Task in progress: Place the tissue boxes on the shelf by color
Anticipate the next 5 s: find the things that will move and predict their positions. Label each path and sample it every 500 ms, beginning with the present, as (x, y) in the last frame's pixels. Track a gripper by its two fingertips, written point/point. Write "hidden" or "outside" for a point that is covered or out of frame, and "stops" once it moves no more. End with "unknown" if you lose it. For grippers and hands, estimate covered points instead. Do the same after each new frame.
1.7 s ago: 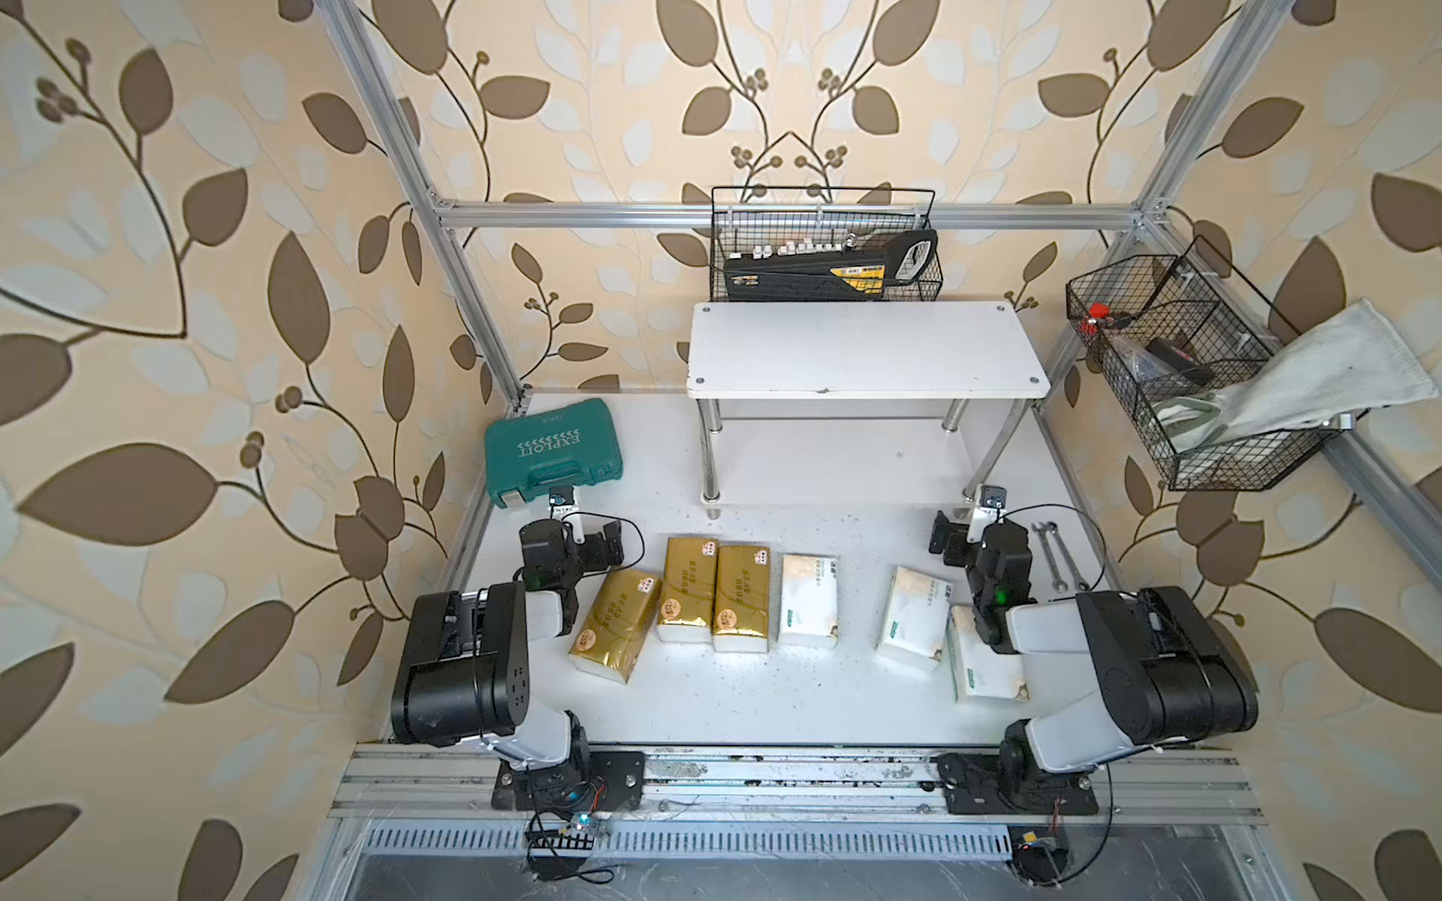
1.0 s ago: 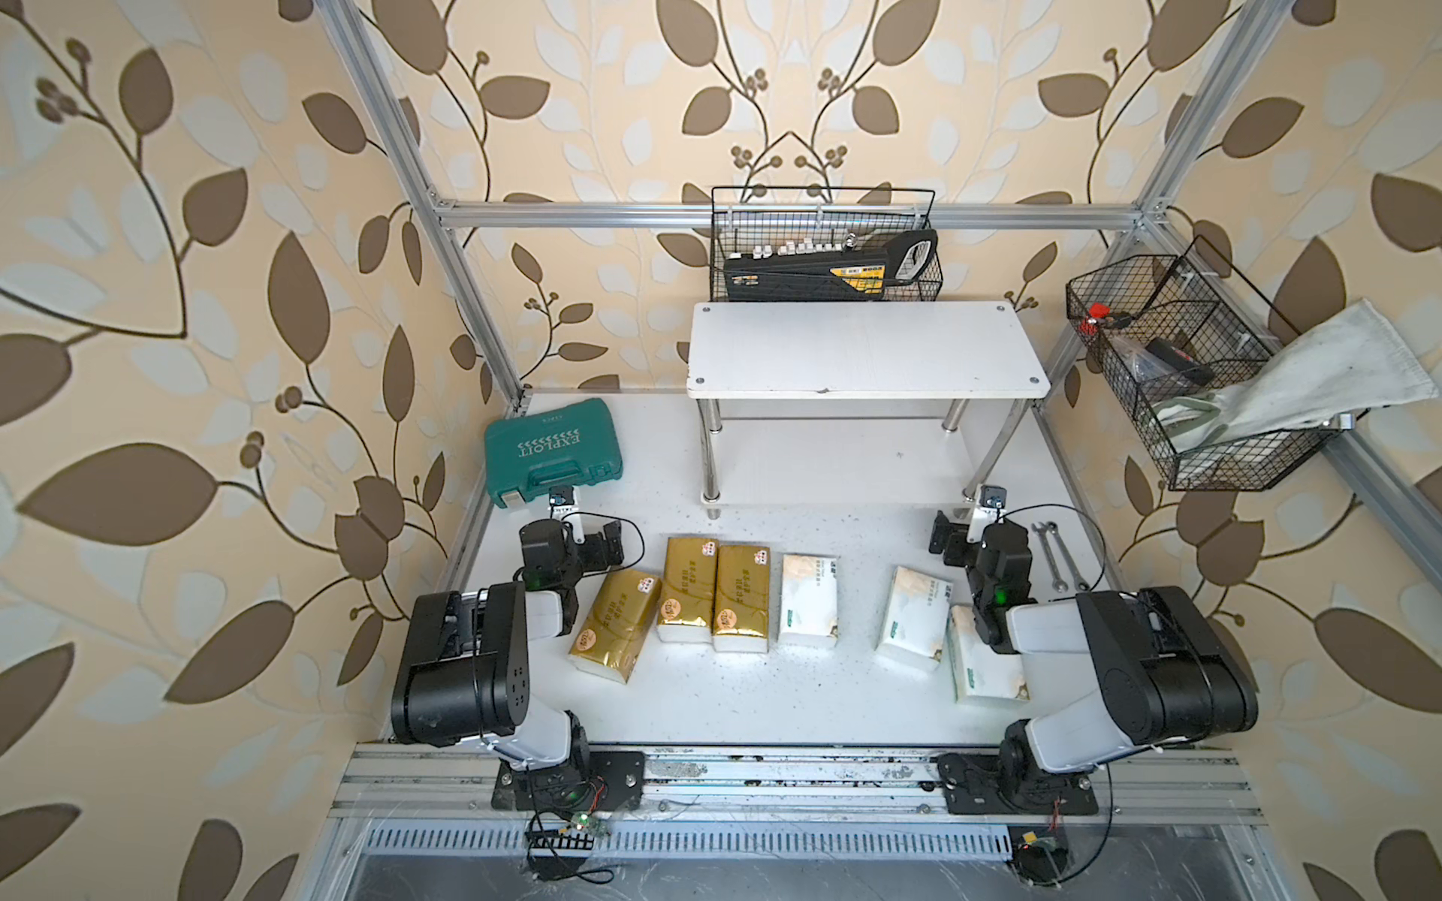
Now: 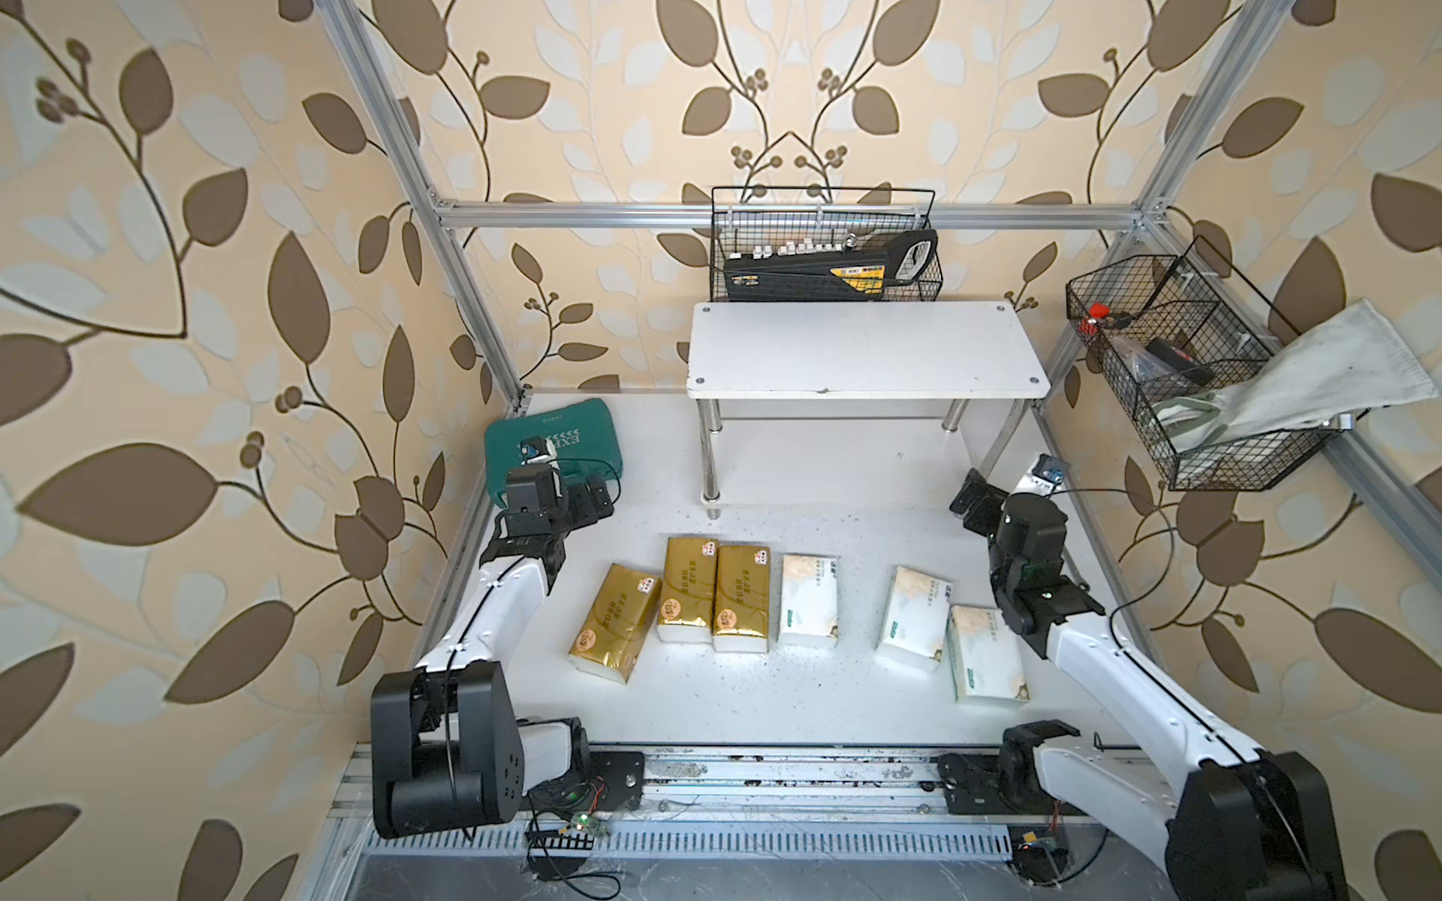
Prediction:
white tissue pack: (809, 599) (809, 599) (809, 599) (809, 599) (809, 599) (808, 599) (807, 599) (808, 598) (807, 583) (795, 548) (785, 507)
robot's left gripper: (550, 500)/(604, 483) (578, 541)/(629, 512) (635, 576)/(687, 555) (646, 577)/(700, 557) (641, 576)/(695, 556) (642, 578)/(697, 558) (644, 580)/(698, 560) (646, 581)/(700, 561) (649, 574)/(703, 554) (656, 561)/(709, 543) (663, 548)/(716, 530)
robot's right gripper: (973, 473)/(1032, 498) (938, 533)/(991, 555) (874, 627)/(932, 632) (778, 646)/(841, 638) (774, 625)/(835, 623) (778, 612)/(837, 613) (788, 619)/(847, 621) (793, 626)/(848, 628) (800, 617)/(849, 616) (777, 572)/(828, 574) (767, 527)/(815, 531)

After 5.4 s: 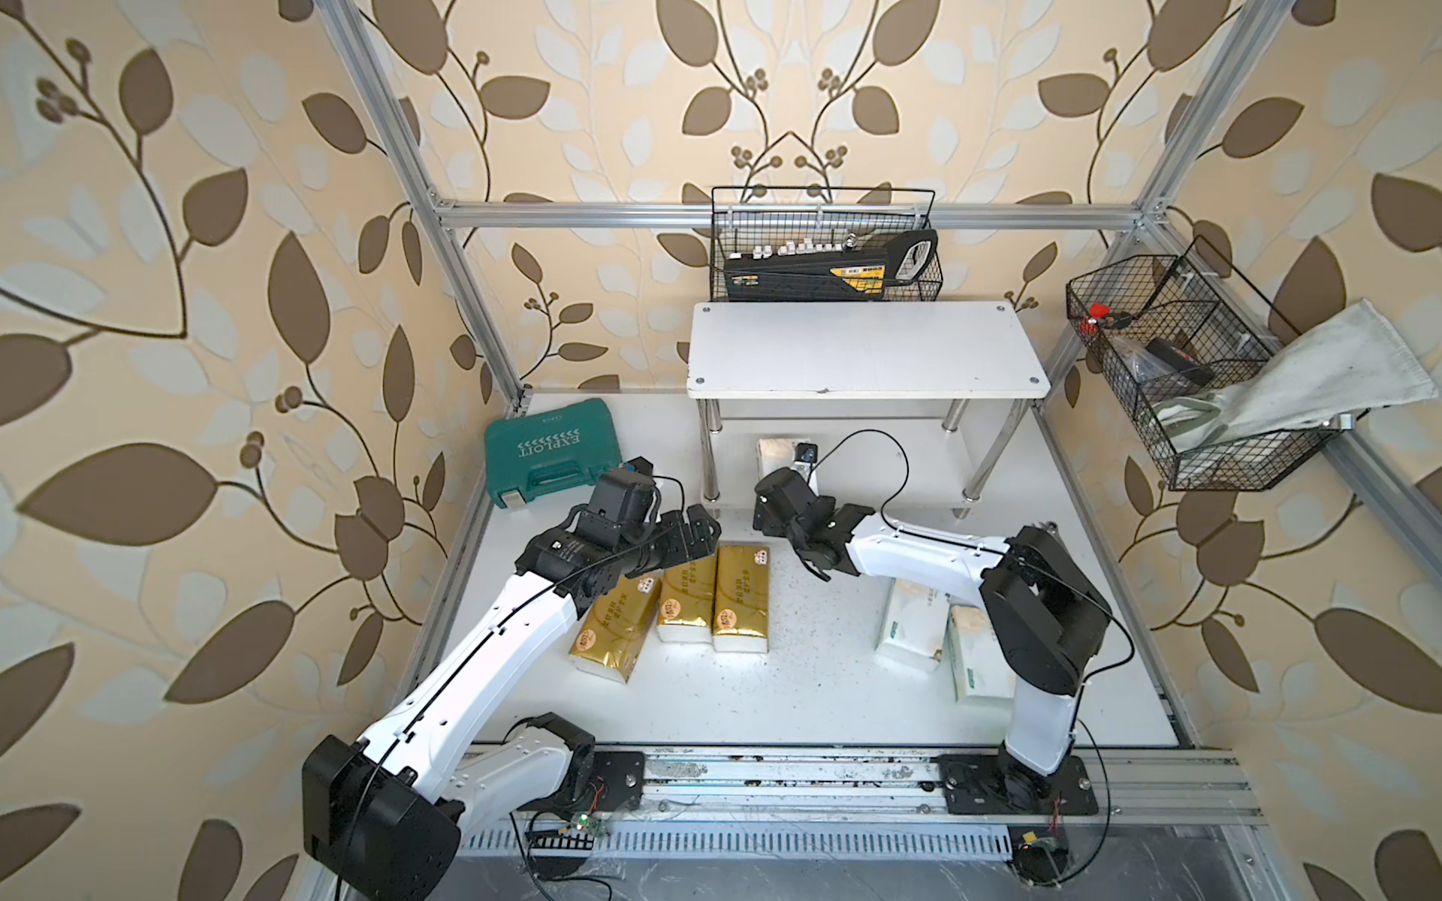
white tissue pack: (780, 480) (769, 461) (770, 449) stops
robot's right gripper: (764, 499)/(810, 504) (753, 480)/(798, 485) (755, 466)/(802, 472) (752, 470)/(803, 475) (751, 479)/(803, 482) (761, 484)/(813, 488) (741, 477)/(794, 480) (735, 478)/(787, 481) (728, 478)/(780, 480) (767, 477)/(820, 484) (824, 455)/(873, 475)

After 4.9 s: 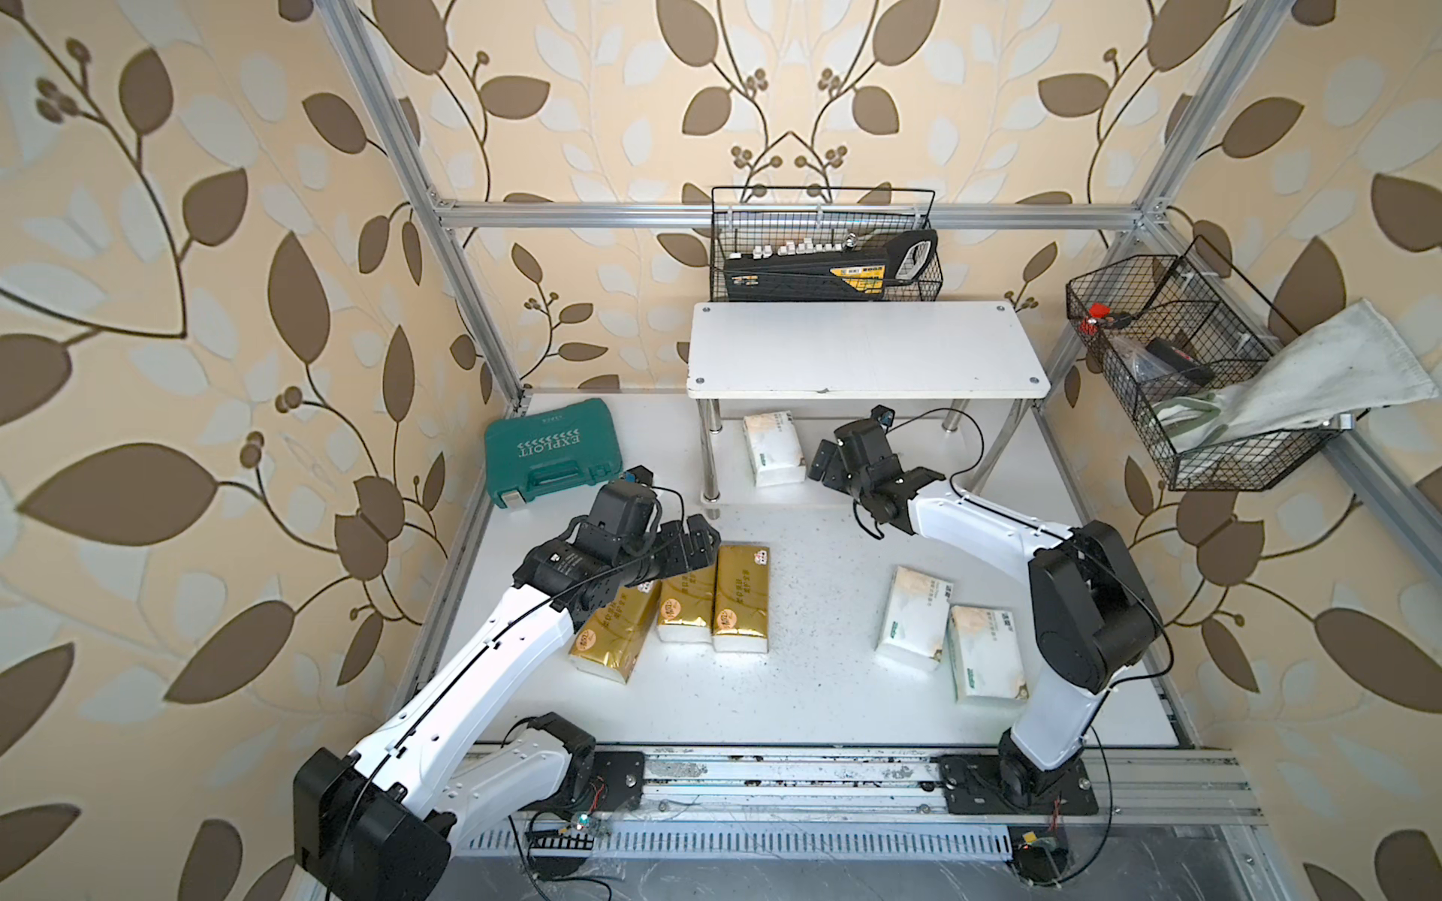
white tissue pack: (915, 617) (915, 617) (915, 617) (915, 617) (915, 617) (915, 617) (915, 617) (915, 617) (900, 612) (881, 603) (878, 599)
robot's left gripper: (664, 554)/(718, 538) (664, 554)/(718, 538) (664, 554)/(718, 538) (664, 553)/(717, 538) (664, 554)/(718, 539) (699, 572)/(752, 566) (747, 592)/(802, 597) (743, 587)/(800, 590) stops
robot's right gripper: (820, 455)/(869, 474) (825, 450)/(871, 471) (809, 451)/(855, 471) (806, 455)/(852, 475) (825, 486)/(877, 504) (864, 587)/(925, 602) (899, 614)/(961, 638) (885, 625)/(945, 646) (874, 634)/(935, 650) (850, 626)/(909, 635) (854, 628)/(909, 639)

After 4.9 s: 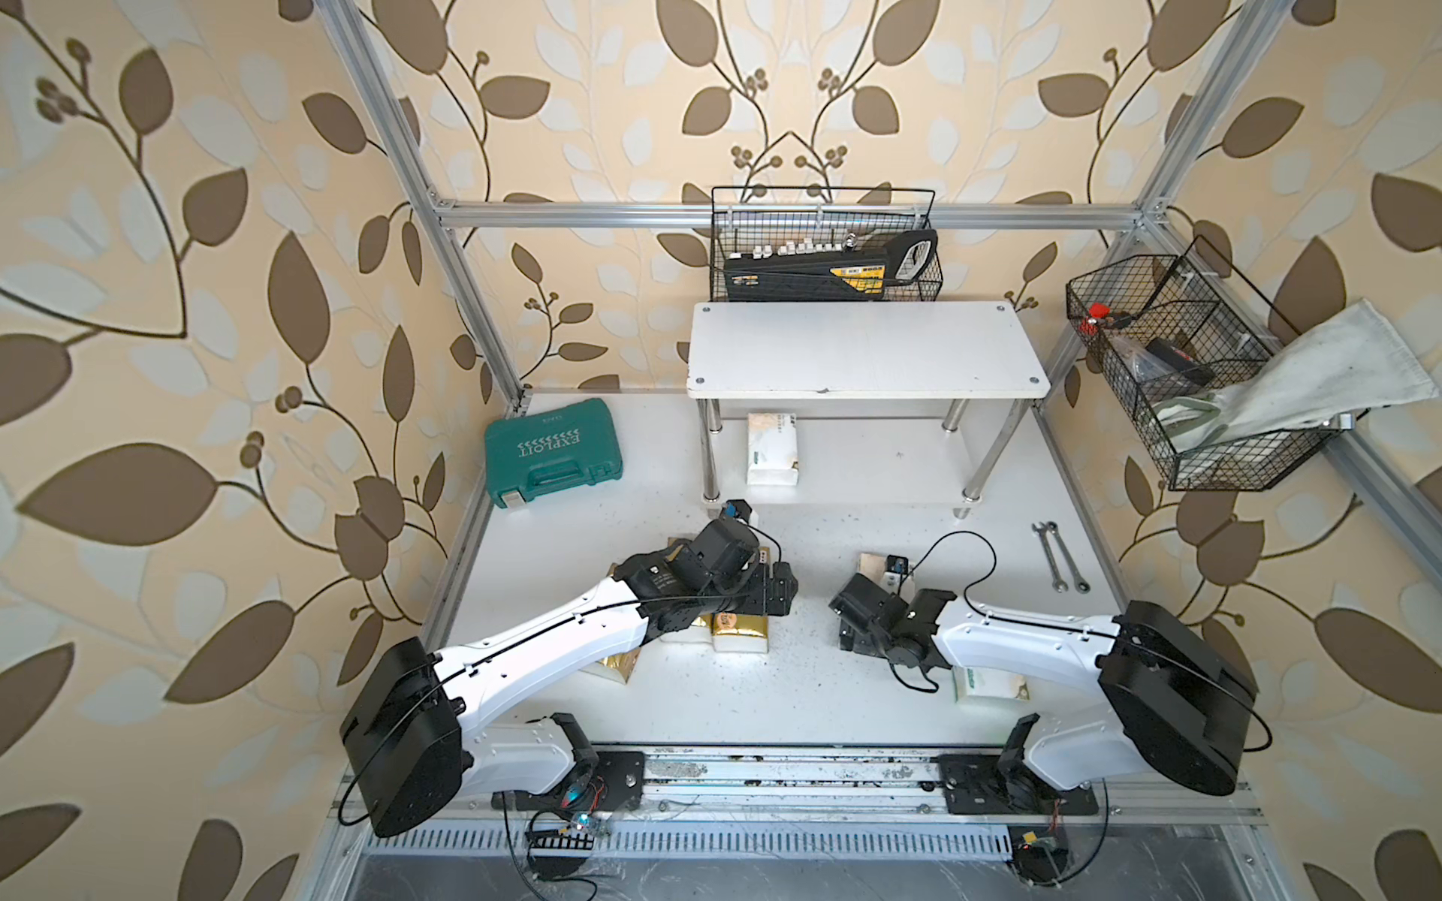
white tissue pack: (876, 601) (881, 594) (861, 562) (856, 502) (848, 470) (839, 452) stops
robot's left gripper: (738, 584)/(795, 586) (735, 578)/(792, 580) (720, 545)/(779, 543) (711, 529)/(768, 525) (722, 529)/(778, 524) stops
robot's right gripper: (852, 628)/(910, 639) (858, 622)/(910, 634) (840, 596)/(893, 601) (834, 532)/(885, 535) (830, 498)/(876, 499) (819, 476)/(864, 477) (815, 471)/(866, 471) (818, 473)/(869, 475) (819, 480)/(871, 482) (815, 481)/(867, 482) (832, 490)/(886, 495)

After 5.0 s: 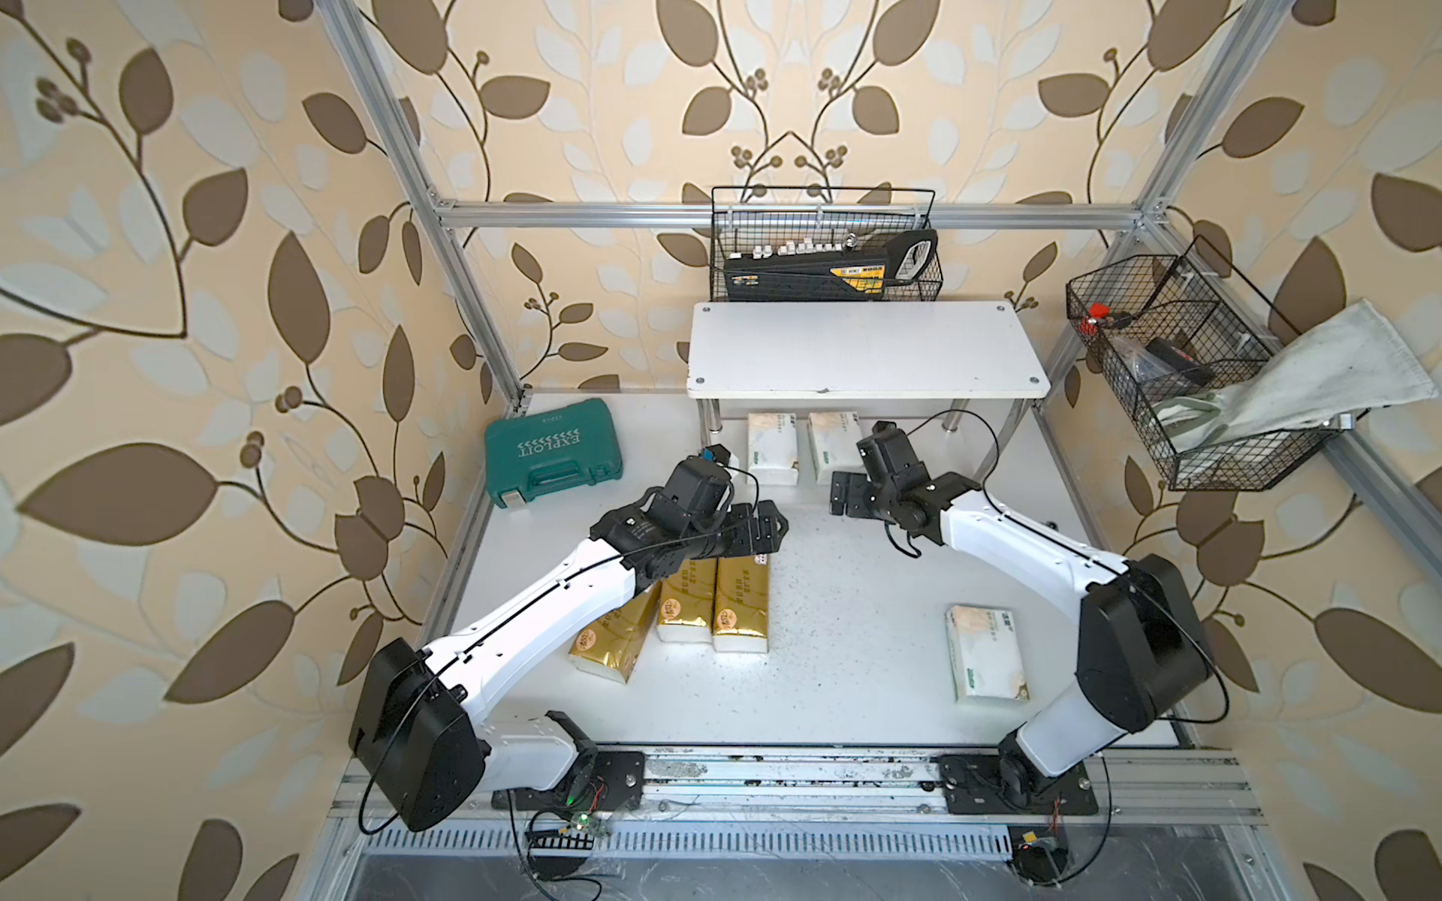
white tissue pack: (987, 653) (987, 653) (987, 653) (982, 651) (905, 624) (874, 613) (874, 613) (869, 613) (866, 615) (861, 618) (855, 621)
robot's left gripper: (732, 532)/(786, 525) (768, 558)/(823, 562) (782, 566)/(837, 572) (784, 568)/(839, 574) (784, 568)/(839, 573) (777, 570)/(832, 576) (769, 564)/(825, 574) stops
robot's right gripper: (834, 491)/(889, 496) (923, 539)/(985, 556) (955, 598)/(1019, 623) (949, 619)/(1010, 650) (876, 583)/(933, 606) (850, 570)/(909, 581) (856, 613)/(913, 604) (844, 624)/(899, 617) (836, 626)/(892, 618) (833, 652)/(890, 640) (832, 662)/(890, 651)

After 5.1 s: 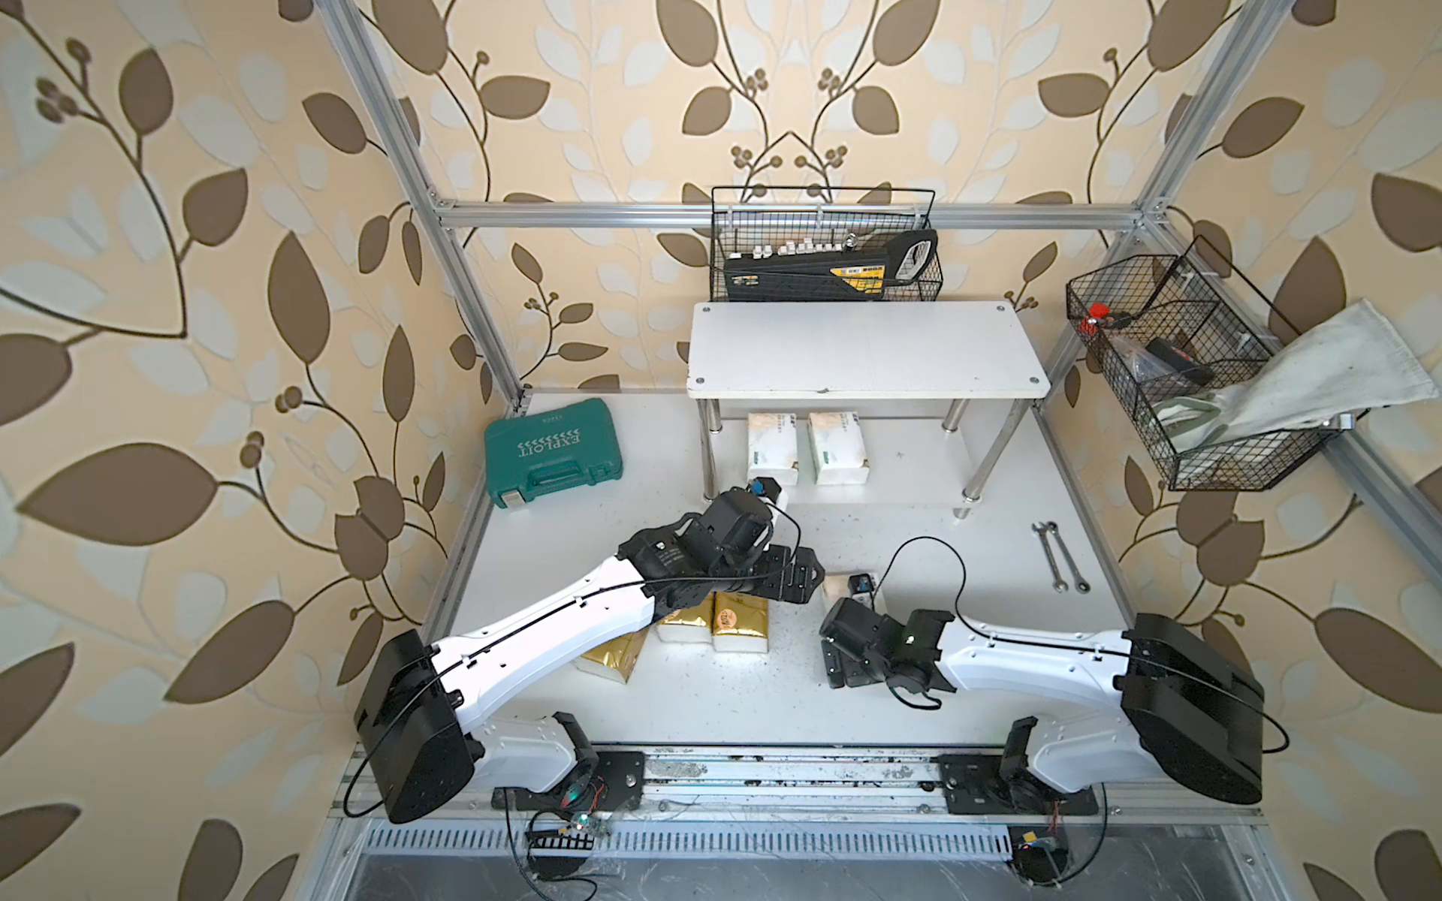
white tissue pack: (854, 622) (863, 615) (908, 559) (914, 501) (907, 460) (904, 453) stops
robot's left gripper: (766, 566)/(822, 575) (764, 566)/(820, 576) (761, 553)/(817, 561) (766, 522)/(821, 526) (770, 521)/(824, 525) (768, 521)/(822, 526) (765, 523)/(819, 528) (765, 523)/(820, 528) (765, 524)/(820, 528) (763, 525)/(818, 529) (738, 537)/(793, 540)
robot's right gripper: (832, 660)/(890, 650) (845, 648)/(889, 645) (885, 591)/(931, 598) (890, 533)/(935, 540) (888, 490)/(931, 494) (885, 472)/(928, 474) (885, 472)/(935, 471) (887, 474)/(941, 473) (886, 478)/(941, 482) (893, 492)/(949, 498) (877, 547)/(933, 552)

